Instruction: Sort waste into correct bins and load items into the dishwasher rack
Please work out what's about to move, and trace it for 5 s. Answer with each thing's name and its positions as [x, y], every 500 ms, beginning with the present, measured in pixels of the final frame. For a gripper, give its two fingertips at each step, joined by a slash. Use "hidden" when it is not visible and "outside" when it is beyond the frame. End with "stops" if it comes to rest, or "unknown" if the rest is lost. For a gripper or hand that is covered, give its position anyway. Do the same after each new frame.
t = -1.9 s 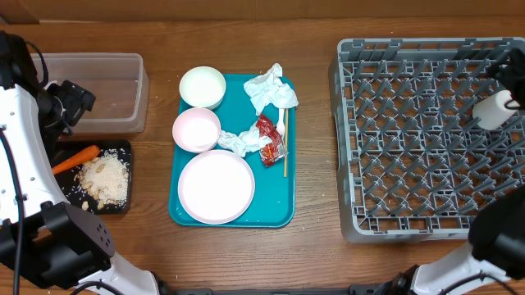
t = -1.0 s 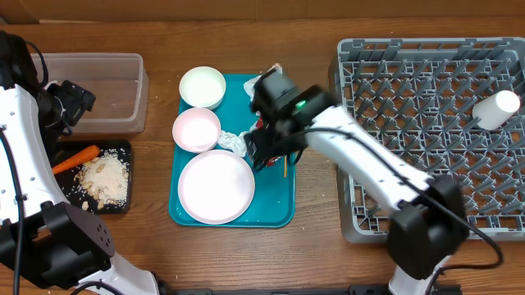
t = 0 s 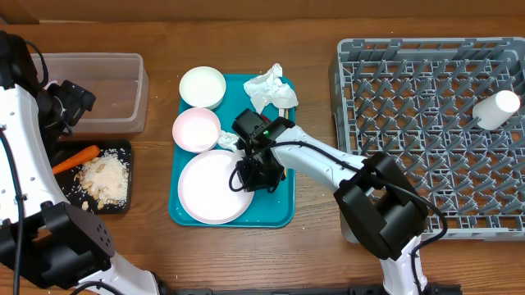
pink plate: [217, 187] [230, 192] [314, 97] [451, 39] [452, 70] [454, 94] stops
white bowl: [203, 88] [196, 97] stops
robot's right gripper: [246, 190]/[254, 188] [268, 183]/[268, 183] [359, 102]/[359, 102] [505, 59]/[505, 59] [511, 72]/[511, 72] [477, 68]/[491, 71] [331, 60]/[376, 54] [246, 116]/[283, 105] [237, 139]/[270, 132] [195, 145]/[231, 134] [182, 162]/[207, 141]

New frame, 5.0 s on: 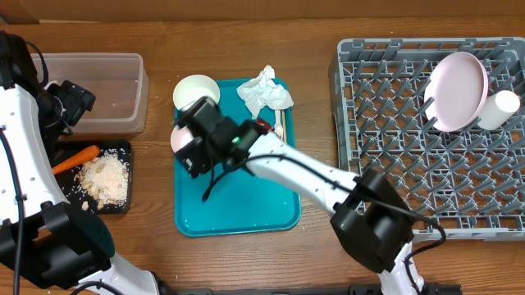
pink bowl: [195, 139] [197, 142] [198, 146] [199, 149] [199, 155] [199, 161] [202, 163] [207, 166] [217, 164] [295, 133] [402, 108]
robot's right gripper: [182, 162]/[207, 141] [178, 177]/[197, 153] [190, 175]/[199, 165] [182, 162]/[190, 154] [196, 170]/[205, 161] [197, 175]/[209, 164] [184, 178]/[198, 165] [194, 197]/[206, 184] [198, 179]/[198, 178] [266, 114]/[267, 114] [420, 83]/[420, 83]

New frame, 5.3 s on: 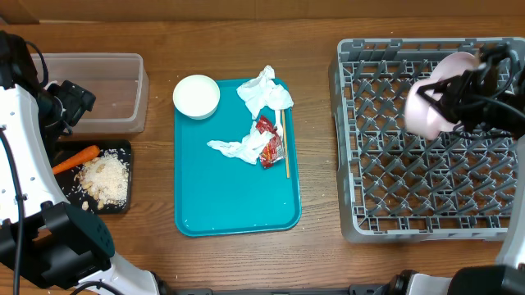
pink bowl: [427, 109] [412, 123] [419, 126] [416, 130] [414, 127] [413, 123] [415, 125] [428, 150] [431, 156] [431, 157] [425, 157]
robot's right gripper: [417, 92]/[417, 92] [409, 113]/[409, 114] [422, 119]/[422, 119] [421, 117]/[421, 118] [419, 119]/[419, 119] [405, 115]/[405, 116] [420, 115]/[421, 117] [467, 129]/[475, 139] [427, 125]/[441, 137] [434, 129]/[448, 139] [422, 144]/[424, 146]

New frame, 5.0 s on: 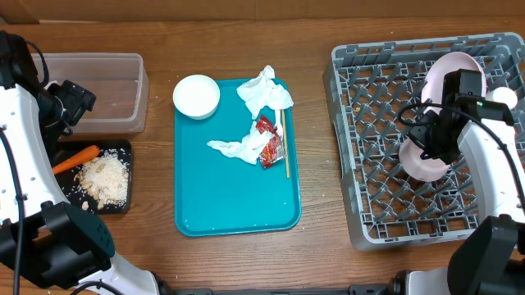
small twisted white napkin: [243, 146] [243, 146] [243, 146] [243, 146] [243, 146] [243, 146] [243, 146] [241, 147] [233, 145] [196, 136] [152, 125]
red wrapper: [269, 142] [269, 142] [269, 142] [269, 142] [269, 142] [269, 142] [268, 142] [266, 143] [254, 145] [208, 130] [154, 111]
robot's left gripper: [64, 149]/[90, 111] [64, 149]/[90, 111] [64, 149]/[90, 111] [67, 147]/[92, 109] [165, 132]/[199, 105] [234, 127]/[275, 115] [240, 141]/[277, 138] [246, 142]/[265, 142] [248, 149]/[248, 149] [188, 86]/[189, 86] [69, 85]/[96, 64]
robot's right gripper: [422, 144]/[424, 146] [344, 95]/[364, 104] [296, 98]/[334, 103] [363, 78]/[399, 96] stops

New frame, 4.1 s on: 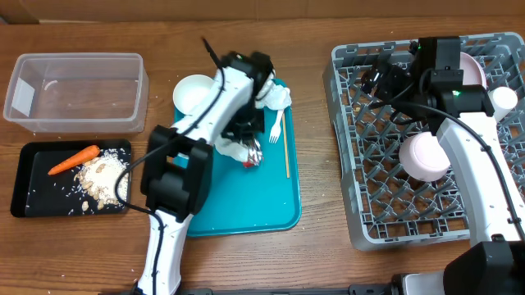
large crumpled white napkin: [264, 93] [264, 93] [264, 93] [264, 93] [264, 93] [264, 93] [264, 93] [264, 94] [263, 91] [193, 56] [131, 50]
small twisted white napkin: [231, 145] [187, 134] [143, 123] [98, 112] stops
red wrapper: [251, 146] [197, 126] [143, 107] [89, 88] stops
robot's left gripper: [242, 144]/[242, 144] [167, 72]/[167, 72] [65, 92]/[96, 66] [102, 74]/[134, 51] [224, 71]/[260, 67] [242, 89]/[274, 94] [240, 90]/[271, 95] [239, 95]/[270, 100] [251, 107]/[252, 107] [212, 43]/[212, 43] [63, 83]/[83, 60]

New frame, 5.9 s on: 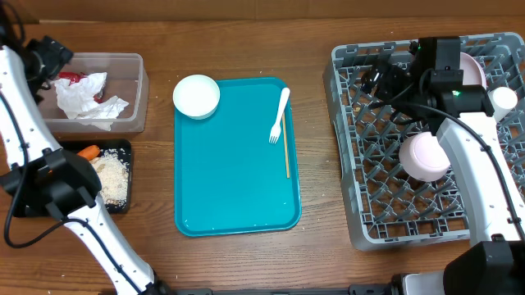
white bowl: [196, 97] [196, 97] [196, 97] [196, 97] [196, 97] [203, 102] [230, 126] [257, 126] stops
robot's right gripper: [363, 76]/[398, 94] [324, 43]/[347, 62] [200, 96]/[238, 91] [187, 75]/[224, 71] [199, 96]/[227, 95] [219, 109]/[228, 108] [258, 125]/[258, 125] [249, 110]/[280, 109] [221, 136]/[247, 127] [223, 137]/[243, 130] [236, 139]/[238, 138]

